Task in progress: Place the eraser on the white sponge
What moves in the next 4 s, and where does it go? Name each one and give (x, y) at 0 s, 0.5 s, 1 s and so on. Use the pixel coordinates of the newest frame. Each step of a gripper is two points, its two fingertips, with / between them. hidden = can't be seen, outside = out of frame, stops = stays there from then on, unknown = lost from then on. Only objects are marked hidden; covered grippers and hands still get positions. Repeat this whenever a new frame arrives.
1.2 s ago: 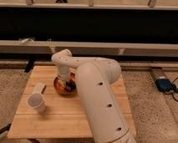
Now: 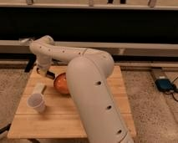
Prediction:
black rectangular eraser: (46, 73) (41, 77) (37, 81) (34, 84) (37, 84) stops
robot's right gripper: (44, 76)/(44, 75) (36, 79)/(36, 78) (30, 86)/(30, 85) (34, 88)/(34, 87) (37, 87)/(37, 86) (36, 91)/(39, 84) (34, 93)/(40, 81) (34, 92)/(41, 80) (34, 91)/(41, 79)

